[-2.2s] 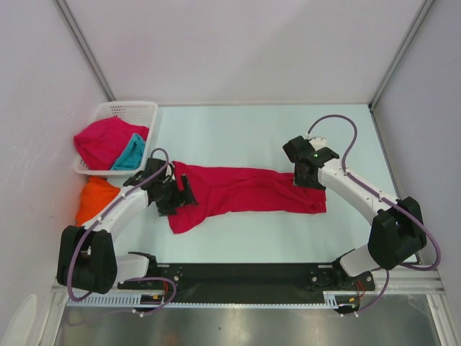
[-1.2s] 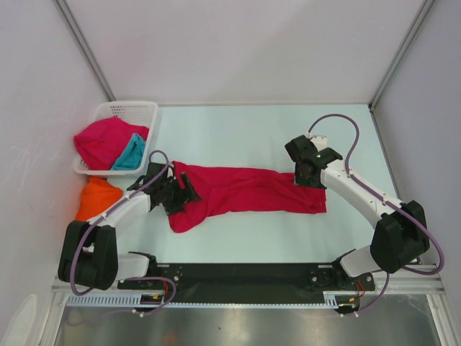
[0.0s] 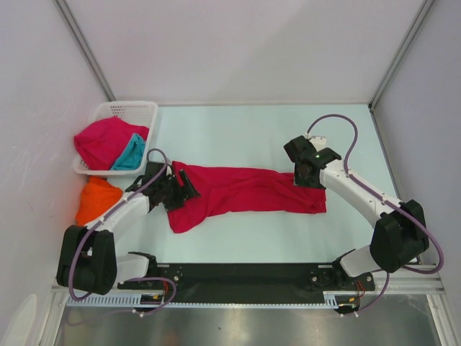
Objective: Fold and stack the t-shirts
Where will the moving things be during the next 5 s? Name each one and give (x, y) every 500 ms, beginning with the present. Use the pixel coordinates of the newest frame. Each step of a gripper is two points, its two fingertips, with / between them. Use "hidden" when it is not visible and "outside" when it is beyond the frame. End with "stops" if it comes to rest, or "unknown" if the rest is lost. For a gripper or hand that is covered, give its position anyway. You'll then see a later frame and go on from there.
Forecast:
robot's left gripper: (184, 205)/(199, 195) (185, 207)/(200, 197) (188, 204)/(198, 198) (193, 202)/(193, 202) (184, 191)/(184, 191) (168, 193)/(168, 193) (163, 200)/(176, 190) stops
robot's right gripper: (304, 183)/(318, 185) (304, 184)/(319, 185) (304, 185)/(319, 186) (304, 185)/(318, 186) (304, 185)/(319, 186) (304, 185)/(319, 186) (305, 186)/(321, 187) (310, 173)/(325, 175) (305, 172)/(319, 174) (308, 178)/(322, 180) (309, 179)/(314, 180)

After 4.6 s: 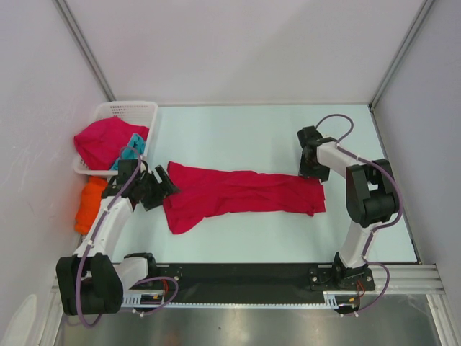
red t-shirt: (238, 195) (238, 195) (238, 195) (238, 195) (238, 195) (238, 195) (238, 195) (244, 191) stops
robot's left gripper: (163, 202)/(179, 191) (163, 202)/(179, 191) (163, 201)/(179, 190) (163, 201)/(179, 190) (163, 201)/(179, 190) (163, 201)/(179, 190) (163, 201)/(179, 190) (163, 201)/(179, 190) (163, 201)/(179, 190) (171, 212)/(186, 200) (177, 221)/(193, 209)
robot's right gripper: (308, 178)/(322, 180) (311, 179)/(311, 179) (308, 173)/(318, 175) (312, 177)/(323, 179) (313, 182)/(323, 183) (310, 183)/(318, 184) (315, 184)/(315, 184) (327, 169)/(327, 169) (322, 165)/(332, 167) (300, 163)/(312, 164) (294, 162)/(307, 162)

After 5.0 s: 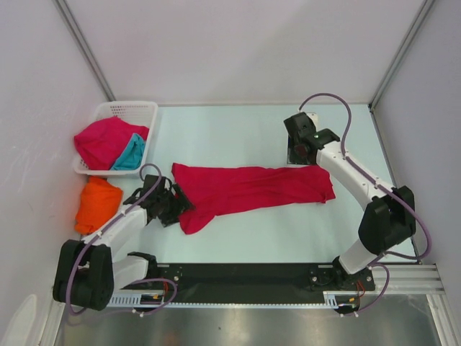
red t-shirt: (246, 190) (250, 187) (241, 178) (233, 173) (233, 173) (233, 173) (233, 173) (234, 170) (260, 161) stops
robot's left gripper: (179, 220)/(194, 208) (201, 203)/(201, 203) (171, 165)/(171, 165) (172, 151)/(185, 139) (176, 160)/(193, 148) (167, 161)/(185, 149) (169, 177)/(187, 165) (169, 177)/(187, 165) (171, 183)/(189, 172) (173, 184)/(190, 172) (189, 194)/(207, 186)
robot's right gripper: (295, 161)/(308, 161) (299, 156)/(312, 156) (298, 152)/(312, 153) (294, 153)/(308, 153) (291, 163)/(305, 163) (264, 153)/(277, 151) (242, 162)/(255, 159) (249, 161)/(249, 161) (286, 150)/(286, 150) (276, 146)/(288, 145) (247, 147)/(260, 145)

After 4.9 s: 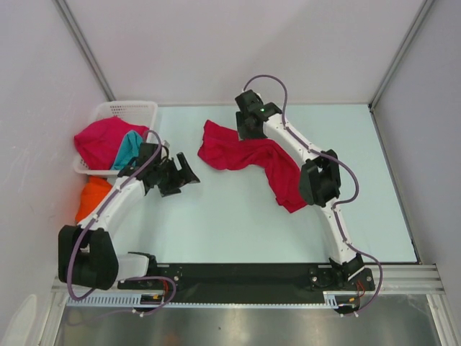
red t-shirt: (261, 160) (261, 160) (261, 160) (261, 160) (261, 162) (252, 173) (243, 183) stops
robot's left gripper: (181, 190)/(199, 181) (234, 203)/(249, 196) (276, 200)/(287, 193) (283, 199)/(297, 192) (288, 202)/(288, 202) (251, 208)/(251, 208) (218, 227)/(226, 222) (221, 237)/(238, 231) (209, 242)/(228, 235) (206, 242)/(226, 235) (203, 242)/(224, 234)
robot's right gripper: (246, 140)/(259, 138) (270, 146)/(284, 146) (288, 144)/(305, 146) (296, 145)/(313, 147) (303, 146)/(320, 148) (299, 147)/(317, 149) (275, 150)/(291, 151) (253, 126)/(268, 126) (244, 140)/(256, 143) (231, 140)/(237, 142) (250, 133)/(250, 133)

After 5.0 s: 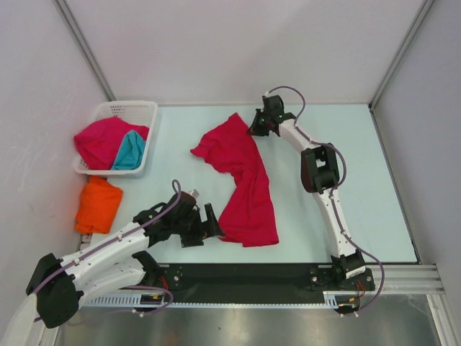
red t-shirt: (243, 181) (251, 170) (251, 170) (251, 170) (253, 170) (255, 169) (255, 169) (255, 173) stops
robot's left gripper: (203, 242)/(224, 234) (202, 240)/(222, 232) (210, 233)/(229, 225) (227, 220)/(242, 213) (243, 225)/(243, 225) (264, 218)/(264, 218) (260, 225)/(260, 225) (247, 246)/(261, 243) (250, 246)/(267, 242) (266, 243)/(278, 240) (269, 242)/(272, 242)
robot's right gripper: (250, 133)/(250, 133) (270, 123)/(278, 126) (272, 132)/(285, 135) (271, 184)/(285, 185) (268, 189)/(282, 191) (271, 191)/(285, 193) (275, 191)/(289, 193) (274, 194)/(290, 196) (278, 198)/(294, 200) (283, 203)/(299, 206) (281, 197)/(298, 200)

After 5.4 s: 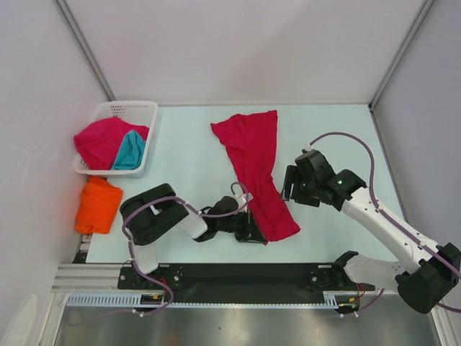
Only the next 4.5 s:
red t-shirt: (256, 174) (256, 174) (256, 174) (256, 174) (256, 174) (260, 171) (264, 166) stops
robot's left gripper: (266, 239)/(266, 239) (250, 232)/(259, 227) (248, 233)/(259, 227) (247, 233)/(258, 227) (246, 233)/(256, 227) (245, 233)/(255, 228) (242, 233)/(252, 227) (242, 230)/(251, 224) (244, 212)/(256, 207) (241, 200)/(255, 197)
robot's right gripper: (281, 197)/(299, 200) (271, 171)/(287, 174) (262, 160)/(273, 162) (270, 163)/(270, 163) (271, 165)/(280, 166) (278, 166)/(278, 166) (281, 145)/(294, 146) (280, 160)/(295, 160) (280, 189)/(296, 188) (284, 191)/(301, 192)

